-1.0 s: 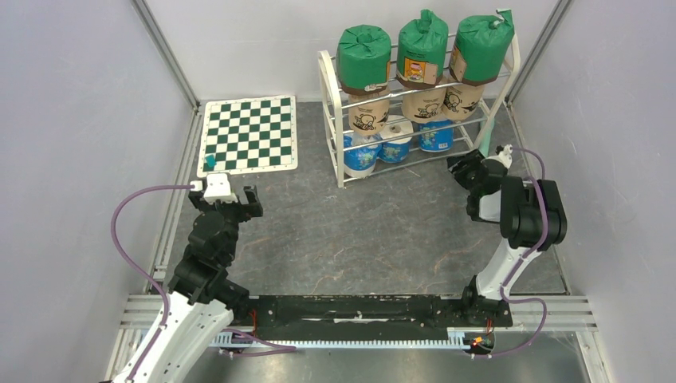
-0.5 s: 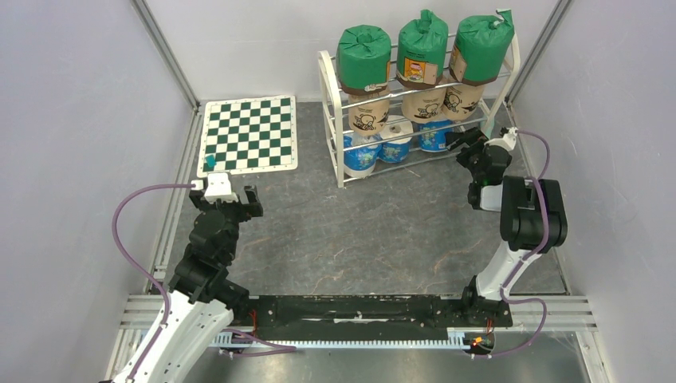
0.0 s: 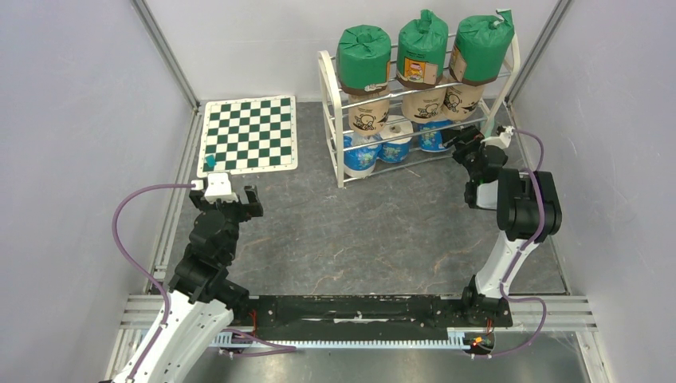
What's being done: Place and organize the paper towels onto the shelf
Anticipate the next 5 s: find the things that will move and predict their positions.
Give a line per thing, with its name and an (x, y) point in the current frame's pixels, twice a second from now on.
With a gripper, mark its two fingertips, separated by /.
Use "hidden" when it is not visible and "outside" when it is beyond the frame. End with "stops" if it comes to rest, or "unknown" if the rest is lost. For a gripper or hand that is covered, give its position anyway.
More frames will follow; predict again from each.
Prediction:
robot's right gripper: (443, 129)/(457, 142) (441, 128)/(455, 140) (442, 137)/(453, 148) (447, 145)/(452, 152) (453, 152)/(457, 158) (455, 159)/(460, 165) (452, 147)/(462, 159) (452, 124)/(464, 137) (451, 123)/(459, 134) (452, 129)/(457, 135) (452, 130)/(456, 135)

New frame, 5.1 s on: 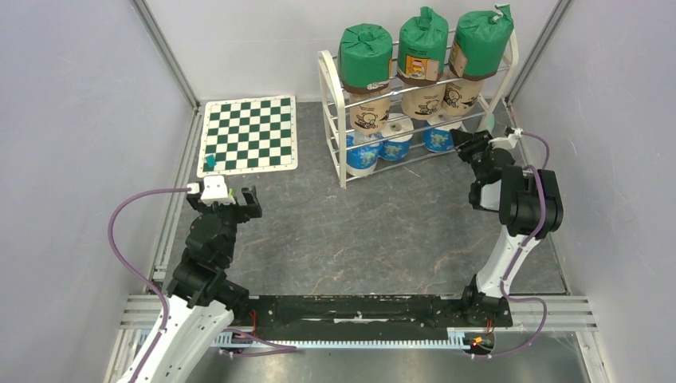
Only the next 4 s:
robot's left gripper: (219, 189)/(253, 186) (219, 189)/(253, 186) (218, 189)/(252, 186) (218, 189)/(252, 186) (218, 189)/(252, 186) (218, 189)/(252, 186) (217, 189)/(252, 186) (213, 184)/(248, 181) (195, 176)/(232, 171)
robot's right gripper: (452, 131)/(456, 135) (454, 133)/(458, 137) (455, 132)/(460, 137) (457, 133)/(465, 141) (456, 133)/(466, 144) (459, 122)/(469, 132) (459, 136)/(473, 148) (490, 126)/(520, 140) (491, 148)/(530, 157)

